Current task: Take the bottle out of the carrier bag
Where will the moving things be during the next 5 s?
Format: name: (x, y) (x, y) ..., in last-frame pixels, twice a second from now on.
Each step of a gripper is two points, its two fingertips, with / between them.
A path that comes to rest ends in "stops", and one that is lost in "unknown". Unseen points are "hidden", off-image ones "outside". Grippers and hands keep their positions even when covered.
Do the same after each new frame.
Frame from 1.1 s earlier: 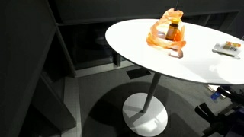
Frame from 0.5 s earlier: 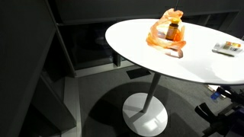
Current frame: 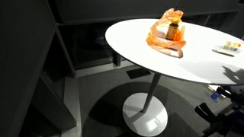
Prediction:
black robot gripper: outside (206, 13)/(217, 10) (198, 18)/(208, 15) (188, 25)/(199, 19) (179, 32)/(188, 25) (174, 37)/(182, 30) (172, 41)/(179, 33) (169, 40)/(177, 32) (170, 35)/(177, 28) (170, 36)/(177, 30) (168, 41)/(175, 34)

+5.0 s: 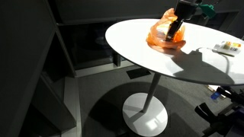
flat pale pink bottle: (168, 37) (168, 37) (168, 34) (175, 28) (193, 22) (214, 26) (228, 36) (236, 43) (237, 48) stops
black robot gripper: (168, 41)/(175, 34) (167, 40)/(171, 36) (166, 37)/(170, 33) (171, 31)/(175, 28) (189, 24)/(192, 21) (210, 29)/(212, 25) (225, 38)/(227, 34) (233, 45)/(235, 41) (234, 47)/(237, 43) (234, 41)/(239, 37) (234, 35)/(242, 32)

